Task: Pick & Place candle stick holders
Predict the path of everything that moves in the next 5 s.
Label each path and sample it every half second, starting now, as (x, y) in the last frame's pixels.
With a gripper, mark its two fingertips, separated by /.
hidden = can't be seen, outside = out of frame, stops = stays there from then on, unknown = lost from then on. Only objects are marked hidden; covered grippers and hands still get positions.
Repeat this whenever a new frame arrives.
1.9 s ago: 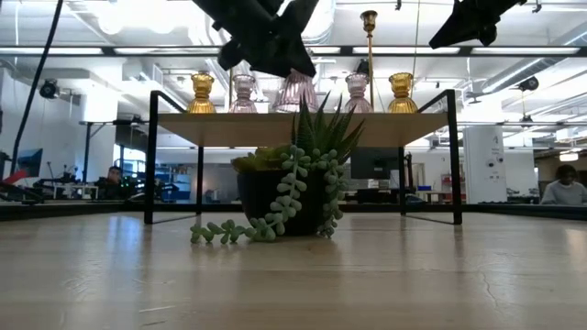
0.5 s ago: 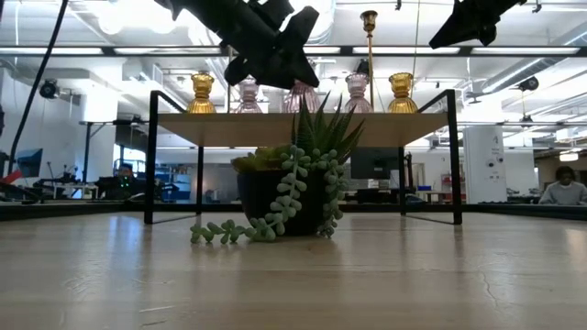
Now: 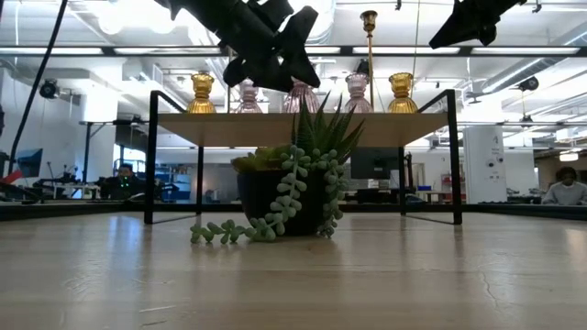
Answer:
large pink glass candle holder: (302, 92) (302, 88) (299, 70) (298, 67) (300, 84) (296, 88) stops
robot's left gripper: (299, 88)/(315, 81) (299, 86)/(316, 78) (292, 50)/(307, 39) (291, 46)/(306, 37) (296, 67)/(312, 61) (291, 73)/(307, 69) (290, 78)/(306, 74) (287, 72)/(308, 67) (286, 45)/(304, 33) (238, 43)/(235, 45) (240, 63)/(237, 74)

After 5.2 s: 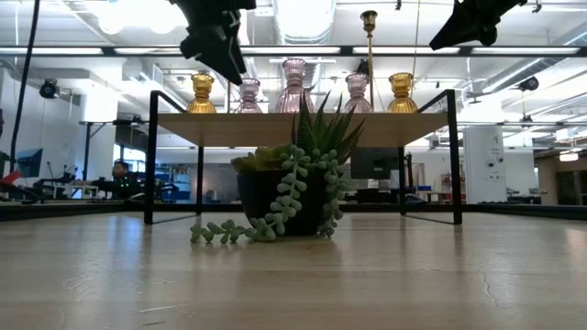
robot's left gripper: (240, 68)/(238, 80) (241, 71)/(239, 82) (242, 76)/(239, 86) (239, 78)/(236, 88) (239, 80)/(237, 88) (238, 80)/(236, 88) (243, 69)/(242, 77) (248, 23)/(248, 23) outside (124, 5)/(124, 5) (102, 30)/(102, 29)

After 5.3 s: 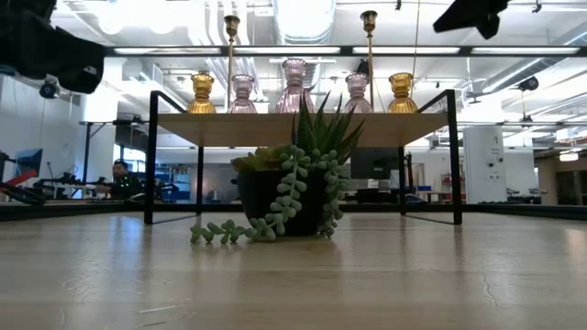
robot's left gripper: (106, 54)/(106, 54) (113, 64)/(113, 64) (101, 60)/(99, 59) stops
robot's right gripper: (432, 31)/(433, 32) outside outside outside outside outside outside outside outside outside outside

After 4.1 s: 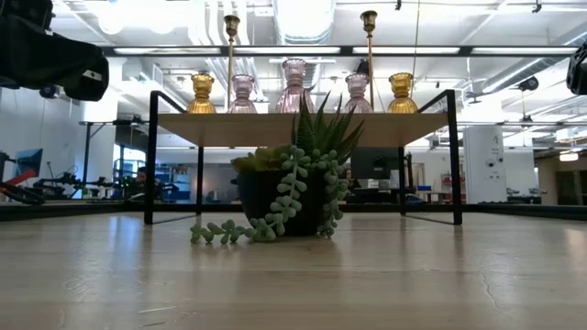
black metal candlestick: hidden hidden hidden hidden hidden hidden hidden (574, 79) (545, 66) (496, 45) (457, 27)

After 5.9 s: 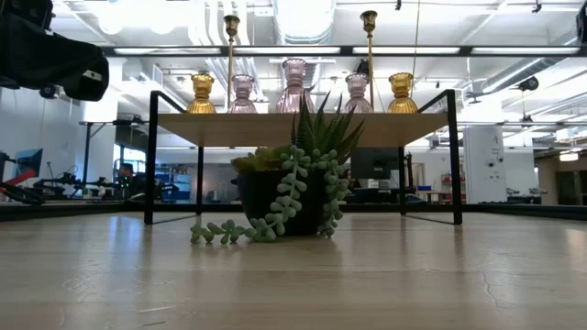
black metal candlestick: hidden hidden hidden hidden (331, 34) (326, 55) (322, 69) (318, 78) (316, 85) (319, 82) (324, 73)
robot's right gripper: outside outside outside outside outside (330, 17)/(330, 18) (327, 34)/(327, 34) (327, 48)/(327, 48) (318, 61)/(318, 61) (313, 59)/(313, 59) (332, 44)/(332, 44)

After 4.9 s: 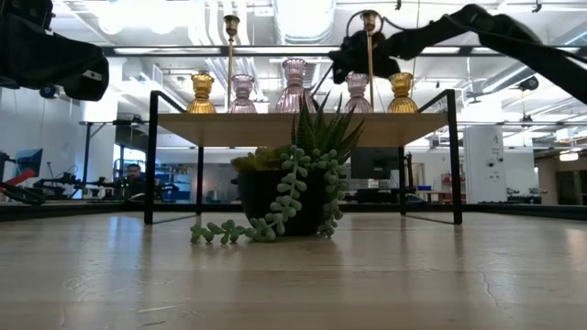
black metal candlestick: (322, 81) (334, 44) (335, 27) (322, 34) (310, 40) (306, 45) (307, 51) (306, 58) (299, 65) (301, 70) (299, 74)
robot's right gripper: (328, 51)/(328, 51) (343, 7)/(343, 7) outside outside outside (301, 4)/(301, 4) (299, 7)/(299, 7) (295, 17)/(295, 17) (288, 20)/(288, 20) (289, 25)/(289, 25) (288, 29)/(288, 29)

